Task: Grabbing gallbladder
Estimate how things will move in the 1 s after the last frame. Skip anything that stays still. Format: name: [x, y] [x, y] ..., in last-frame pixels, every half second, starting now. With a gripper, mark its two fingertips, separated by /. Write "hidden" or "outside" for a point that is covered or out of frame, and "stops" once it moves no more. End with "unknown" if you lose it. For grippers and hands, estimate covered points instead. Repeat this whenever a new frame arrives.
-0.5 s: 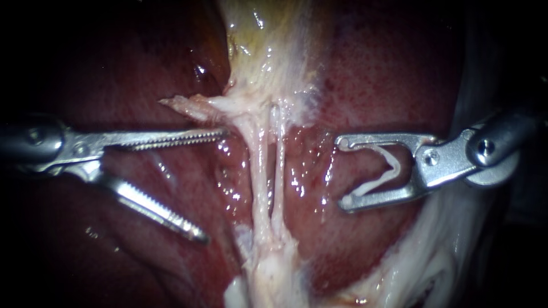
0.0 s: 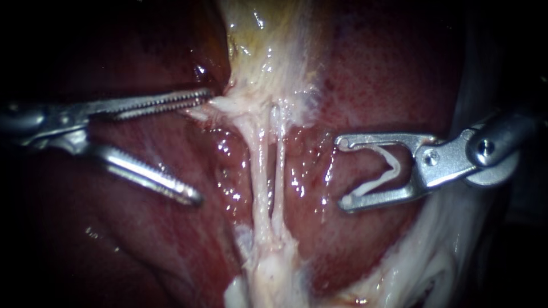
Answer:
left gripper: [211, 93]/[201, 201] [215, 69]/[214, 155] [221, 78]/[224, 115]

